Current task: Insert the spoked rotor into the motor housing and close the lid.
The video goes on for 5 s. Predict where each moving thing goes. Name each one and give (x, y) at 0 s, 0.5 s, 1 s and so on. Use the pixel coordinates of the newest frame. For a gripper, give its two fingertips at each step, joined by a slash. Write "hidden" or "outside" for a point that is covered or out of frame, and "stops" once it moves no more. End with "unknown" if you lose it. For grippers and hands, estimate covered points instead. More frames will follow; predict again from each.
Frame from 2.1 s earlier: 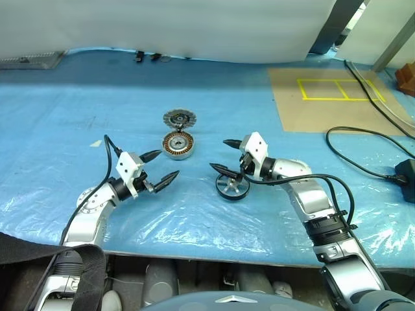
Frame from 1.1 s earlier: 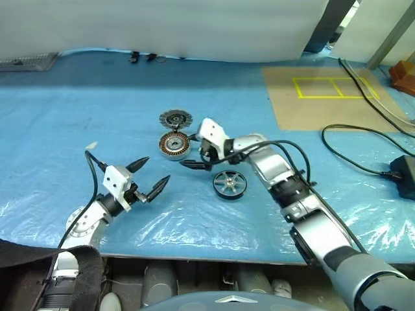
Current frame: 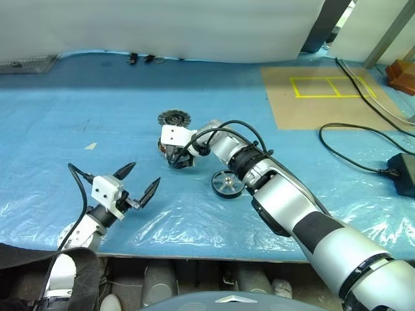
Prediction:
round motor housing with copper coils: (173, 146) (171, 154) (172, 171) stops
round silver motor lid: (174, 119) (169, 129) (170, 145) (166, 147) stops
small metal ring: hidden hidden (121, 198) (121, 198) (121, 198) (121, 198) (121, 198) (121, 198) (121, 198) (125, 198) (135, 193)
left gripper: (136, 162)/(160, 178) (132, 159)/(157, 175) (126, 178)/(150, 195) (121, 175)/(145, 193) (107, 176)/(132, 192) (107, 183)/(132, 196) (109, 190)/(135, 200) (113, 193)/(136, 201) (113, 195)/(131, 200) (120, 196)/(131, 199) (132, 192)/(139, 194)
right gripper: (170, 142)/(169, 162) (169, 148)/(168, 165) (170, 162)/(170, 181) (172, 161)/(172, 182) (182, 154)/(180, 177) (187, 154)/(184, 174) (190, 153)/(187, 171) (192, 152)/(188, 170) (193, 152)/(188, 170) stops

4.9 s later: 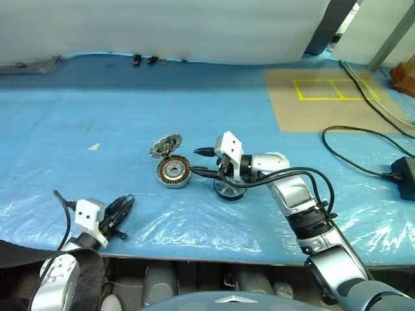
small metal ring: (130, 198) (158, 175) (173, 167) stops
left gripper: (126, 196)/(134, 198) (155, 173)/(161, 177) (169, 165)/(174, 170) (171, 165)/(176, 169) (171, 165)/(176, 170) (168, 162)/(176, 169) (165, 159)/(176, 169) (168, 158)/(174, 163) (175, 163)/(177, 167) (172, 168)/(174, 171) (175, 164)/(177, 167)
right gripper: (193, 152)/(189, 169) (204, 153)/(199, 170) (210, 154)/(204, 169) (209, 153)/(203, 168) stops

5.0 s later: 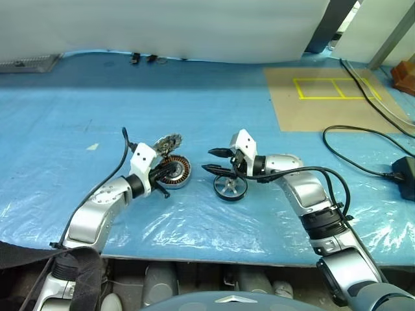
spoked rotor: (230, 186) (230, 186) (230, 186) (230, 186) (230, 186) (226, 182) (205, 170) (186, 166) (173, 165) stops
left gripper: (175, 164)/(177, 167) (174, 167)/(176, 169) (172, 157)/(174, 160) (174, 171)/(176, 174) (175, 175)/(176, 177) (174, 175)/(175, 177) (162, 170)/(164, 172) (157, 179)/(159, 181) (154, 184)/(156, 186) stops
right gripper: (207, 152)/(201, 166) (208, 152)/(202, 165) (215, 158)/(211, 174) (227, 168)/(225, 184) (231, 175)/(230, 189) (226, 176)/(226, 185) (205, 163)/(204, 173) (187, 160)/(186, 169) (174, 159)/(174, 167) (174, 161)/(173, 169) (174, 163)/(173, 170)

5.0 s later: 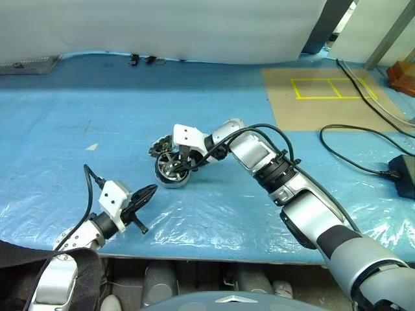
left gripper: (156, 185)/(158, 187) (158, 184)/(159, 186) (159, 182)/(160, 185) (159, 182)/(161, 185) (159, 182)/(160, 185) (159, 182)/(160, 185) (159, 181)/(160, 184) (160, 179)/(161, 182) (161, 178)/(162, 181) (159, 177)/(160, 180) (150, 171)/(152, 173)
right gripper: (174, 163)/(173, 170) (174, 164)/(172, 171) (173, 162)/(171, 169) (173, 159)/(171, 168) (174, 157)/(173, 172) (176, 155)/(175, 175) (172, 160)/(171, 164) (173, 160)/(173, 163) (171, 160)/(171, 163) (166, 159)/(166, 162) (172, 162)/(172, 165)

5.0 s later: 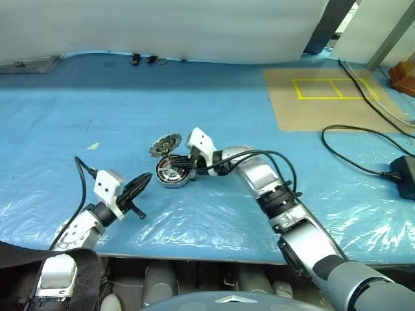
round silver motor lid: (165, 145) (166, 145) (171, 144) (177, 148) (182, 162) (181, 166) (177, 166) (172, 169) (170, 169) stops
left gripper: (150, 172)/(152, 175) (143, 149)/(145, 151) (161, 128)/(162, 131) (185, 137)/(186, 139) (195, 156)/(195, 158) (187, 168)/(187, 170) (167, 171)/(167, 174) (154, 176)/(156, 179) (153, 178)/(155, 180) (154, 177)/(155, 179) (155, 175)/(156, 178)
right gripper: (171, 162)/(171, 165) (188, 165)/(188, 168) (193, 169)/(193, 172) (196, 168)/(196, 171) (199, 168)/(199, 171) (192, 151)/(186, 162) (182, 146)/(171, 168) (171, 153)/(162, 175) stops

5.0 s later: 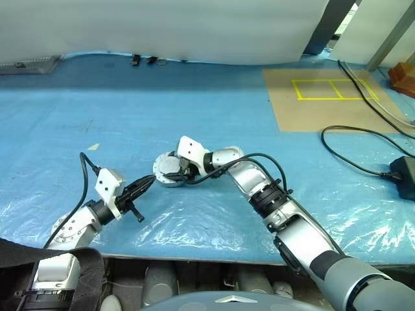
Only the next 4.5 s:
left gripper: (155, 175)/(156, 178) (161, 172)/(162, 175) (167, 169)/(168, 172) (172, 167)/(173, 170) (172, 167)/(173, 170) (172, 167)/(173, 169) (172, 166)/(173, 168) (171, 165)/(173, 168) (162, 158)/(163, 161) (153, 152)/(155, 155)
right gripper: (169, 154)/(163, 176) (169, 155)/(162, 178) (169, 156)/(162, 180) (170, 156)/(162, 182) (174, 163)/(167, 179) (177, 170)/(173, 176) (178, 176)/(174, 174) (179, 176)/(174, 170) (179, 174)/(175, 168) (178, 173)/(174, 167)

